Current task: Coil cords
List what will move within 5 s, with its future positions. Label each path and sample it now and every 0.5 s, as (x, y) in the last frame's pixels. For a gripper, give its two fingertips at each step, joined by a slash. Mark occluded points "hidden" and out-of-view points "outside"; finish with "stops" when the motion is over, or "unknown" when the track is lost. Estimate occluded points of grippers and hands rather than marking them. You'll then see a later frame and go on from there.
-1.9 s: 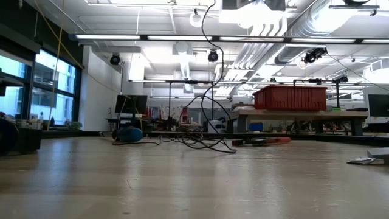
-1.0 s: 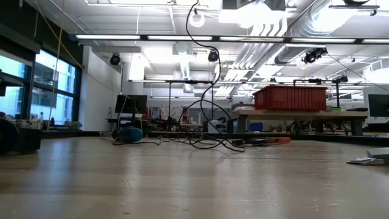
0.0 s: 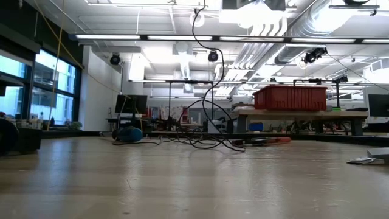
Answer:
black cord: (209, 108) (182, 112) (189, 111) (188, 111) (190, 111) (195, 112) (206, 113) (210, 111) (208, 111) (205, 111) (208, 109)

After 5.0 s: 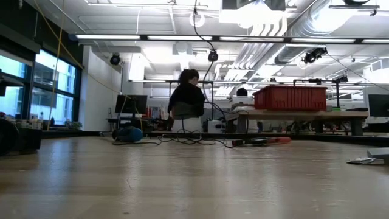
black cord: (208, 109) (199, 110) (186, 111) stops
right gripper: outside outside outside outside (162, 1)/(166, 0) outside (163, 6)/(163, 2) (159, 10)/(151, 1) outside outside (162, 1)/(165, 0)

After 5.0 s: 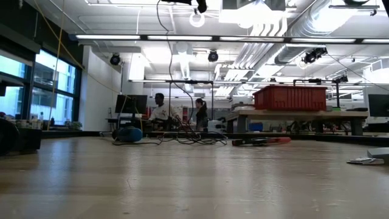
black cord: (186, 111) (185, 111) (191, 111) (201, 109) (206, 104) (206, 101) (200, 100) (195, 102) (192, 104) (190, 107) (187, 108)

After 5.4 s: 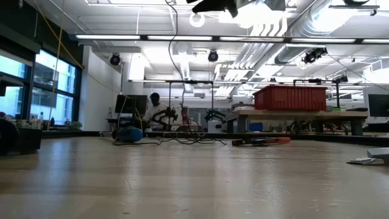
black cord: (185, 108) (186, 108) (186, 108) (187, 108) (188, 108) (192, 101) (196, 92) (201, 82) (202, 82) (207, 80) (205, 82)
right gripper: (192, 10)/(187, 2) (187, 13)/(183, 5) (182, 16)/(179, 9) (179, 17)/(177, 10) (180, 9)/(179, 5) outside outside outside outside outside outside

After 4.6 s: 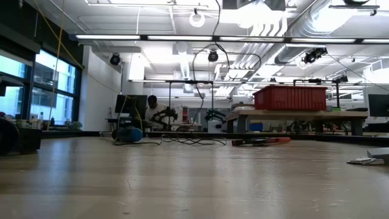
black cord: (210, 79) (202, 84) (188, 95) (176, 107) (175, 108) (174, 109) (175, 109) (182, 109) (185, 109) (188, 107) (193, 106)

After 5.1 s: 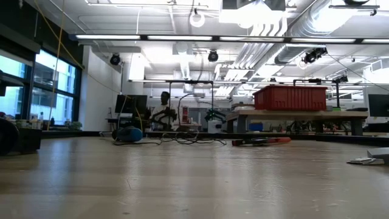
black cord: (194, 106) (196, 105) (186, 107) (187, 107) (194, 102) (201, 96) (203, 92) (202, 90) (198, 89) stops

